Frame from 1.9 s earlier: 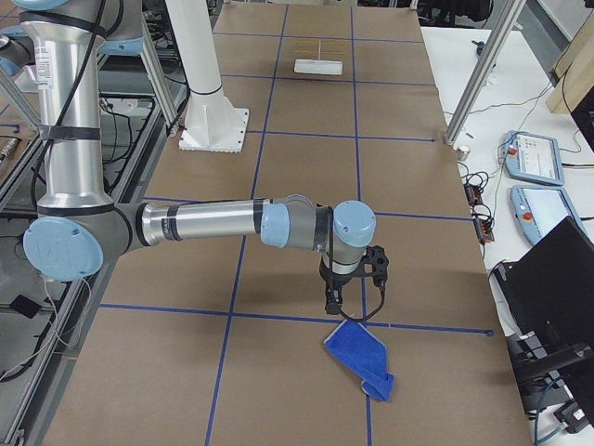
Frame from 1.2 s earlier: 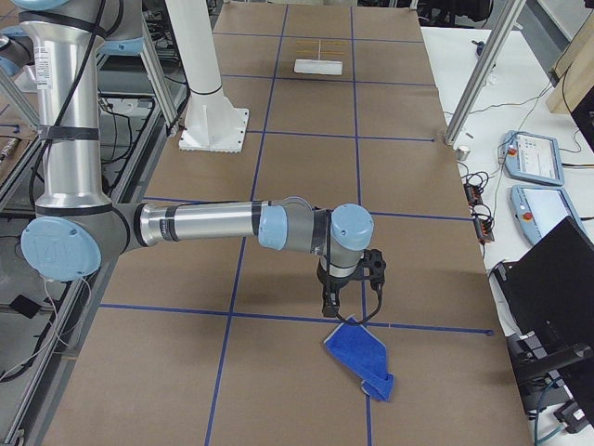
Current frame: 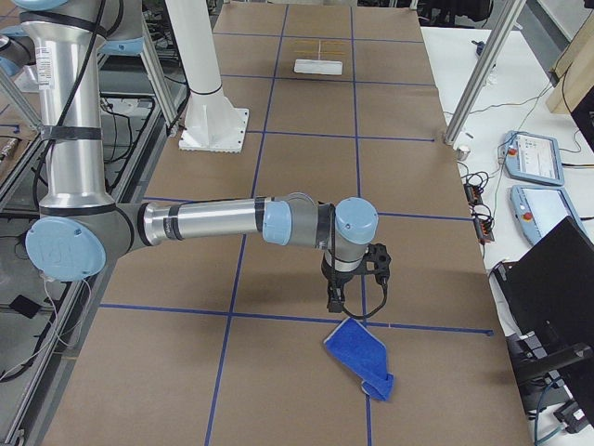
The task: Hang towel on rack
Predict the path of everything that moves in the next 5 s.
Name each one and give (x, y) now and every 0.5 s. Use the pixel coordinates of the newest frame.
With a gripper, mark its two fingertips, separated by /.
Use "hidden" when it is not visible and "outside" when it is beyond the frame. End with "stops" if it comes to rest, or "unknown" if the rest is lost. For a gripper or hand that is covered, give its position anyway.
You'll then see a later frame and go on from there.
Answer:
robot's right gripper: (331, 273)/(333, 306) (331, 272)/(333, 305) (328, 276)/(328, 309) (331, 292)/(331, 325) (343, 334)/(342, 369) (354, 349)/(353, 384) (370, 367)/(368, 402) (368, 369)/(366, 404) (375, 358)/(374, 392) (374, 358)/(372, 392) (368, 368)/(366, 400)

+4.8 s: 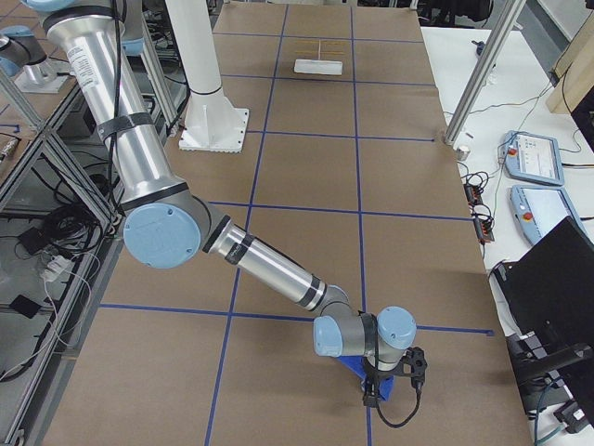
blue towel: (359, 357) (365, 359) (371, 361) (388, 348) (405, 305) (398, 245) (369, 197) (340, 149) (326, 126) (322, 116) (317, 106)
robot's left gripper: outside/(345, 5) outside/(345, 5) outside/(347, 4) outside/(351, 3) outside/(359, 1) (369, 3)/(369, 11) (373, 24)/(376, 29) (369, 44)/(374, 47) (354, 65)/(360, 68) (343, 77)/(350, 79) (340, 82)/(347, 83)
robot's right gripper: (369, 365)/(367, 399) (370, 371)/(368, 395) (372, 375)/(372, 376) (398, 348)/(398, 349) (417, 285)/(417, 286) (398, 196)/(399, 197) (364, 148)/(364, 148) (337, 126)/(337, 127) (325, 108)/(325, 108) (320, 95)/(321, 95) (318, 93)/(318, 93)

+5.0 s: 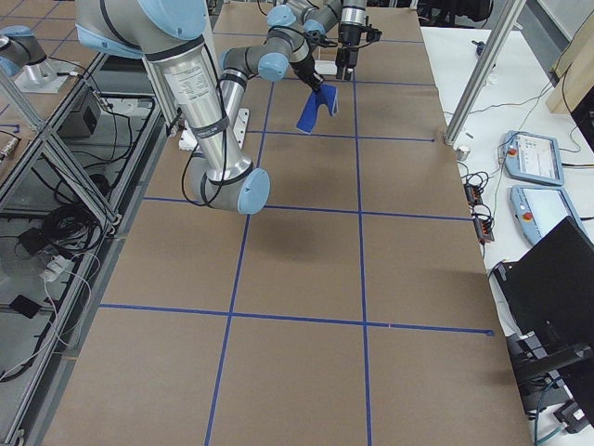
blue towel: (316, 105) (315, 103) (314, 102) (314, 102) (313, 102) (313, 101) (313, 101) (313, 101) (317, 105) (322, 110) (326, 114)
robot's left gripper: (340, 82)/(347, 83) (338, 87)/(345, 88) (337, 90)/(342, 91) (338, 93)/(338, 93) (338, 93)/(339, 93) (338, 91)/(344, 92) (333, 92)/(341, 93) (329, 95)/(337, 96) (330, 98)/(333, 99) (333, 99)/(333, 99) (337, 97)/(337, 97)
robot's right gripper: (317, 93)/(318, 93) (316, 91)/(316, 91) (316, 89)/(316, 90) (315, 89)/(316, 89) (315, 89)/(316, 89) (315, 89)/(315, 89) (315, 88)/(316, 88) (315, 87)/(315, 88) (315, 88)/(315, 88) (311, 88)/(312, 89) (304, 88)/(310, 92)

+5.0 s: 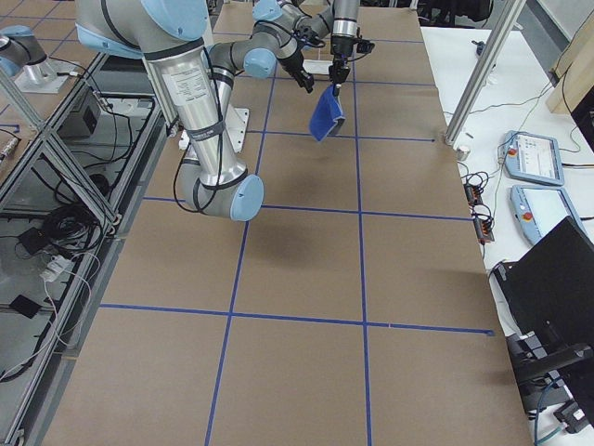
blue towel: (327, 114) (332, 97) (334, 78) (335, 60) (332, 50) (325, 51) stops
robot's left gripper: (337, 97)/(338, 97) (344, 83)/(345, 83) (342, 53)/(343, 53) (341, 41)/(342, 41) (337, 36)/(338, 36) (326, 37)/(326, 37) (320, 35)/(320, 35) (321, 33)/(321, 33) (322, 33)/(326, 34) (325, 26)/(332, 29) (336, 11)/(337, 18)
robot's right gripper: (303, 88)/(310, 93) (300, 99)/(315, 108) (310, 126)/(323, 140) (323, 158)/(330, 180) (331, 177)/(334, 201) (334, 179)/(337, 204) (333, 183)/(336, 208) (333, 185)/(335, 210) (334, 186)/(335, 211) (335, 187)/(336, 212) (329, 206)/(328, 232)

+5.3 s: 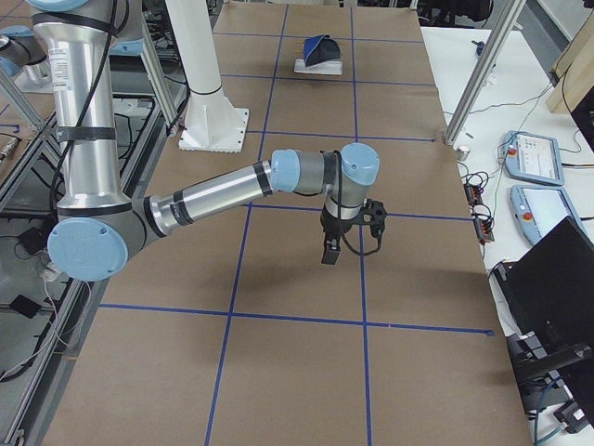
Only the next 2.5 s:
robot's right gripper: (326, 232)/(325, 260) (319, 260)/(318, 291) (316, 274)/(314, 305) (314, 275)/(311, 307) (310, 280)/(307, 312) (310, 281)/(306, 313)

